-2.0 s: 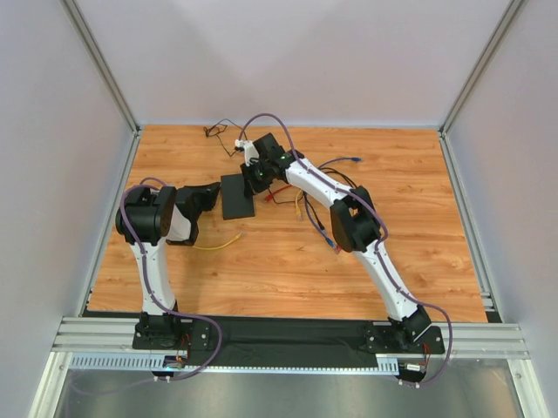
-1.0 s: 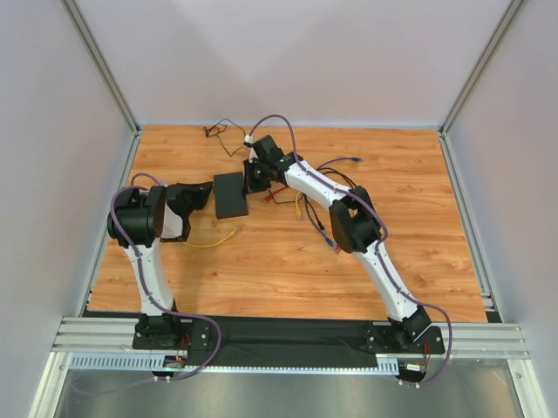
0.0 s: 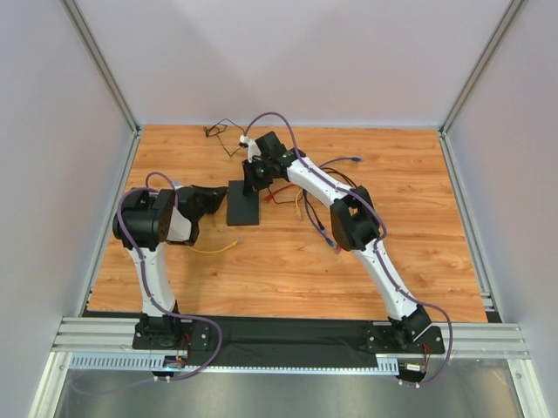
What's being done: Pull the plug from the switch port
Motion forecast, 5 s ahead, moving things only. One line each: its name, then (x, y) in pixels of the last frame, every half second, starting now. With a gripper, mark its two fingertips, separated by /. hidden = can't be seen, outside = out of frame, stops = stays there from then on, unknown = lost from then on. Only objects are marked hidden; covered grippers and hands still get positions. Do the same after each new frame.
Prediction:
yellow ethernet cable: (206, 233) (208, 234) (208, 234) (199, 230) (222, 178) (272, 184) (312, 193) stops
robot's left gripper: (226, 190)/(226, 189) (226, 191)/(226, 190) (224, 191)/(224, 190) (212, 189)/(212, 188) (248, 156)/(248, 156) (335, 159)/(335, 159) (350, 178)/(356, 177) (320, 161)/(341, 161) (250, 206)/(268, 203) (239, 252)/(246, 247) (232, 241)/(231, 256)
robot's right gripper: (244, 194)/(246, 193) (242, 193)/(243, 193) (245, 193)/(245, 193) (245, 193)/(245, 193) (271, 188)/(272, 188) (391, 163)/(394, 165) (405, 175)/(409, 178) (392, 178)/(396, 182) (327, 190)/(343, 193) (356, 224)/(380, 234) (355, 236)/(363, 250)

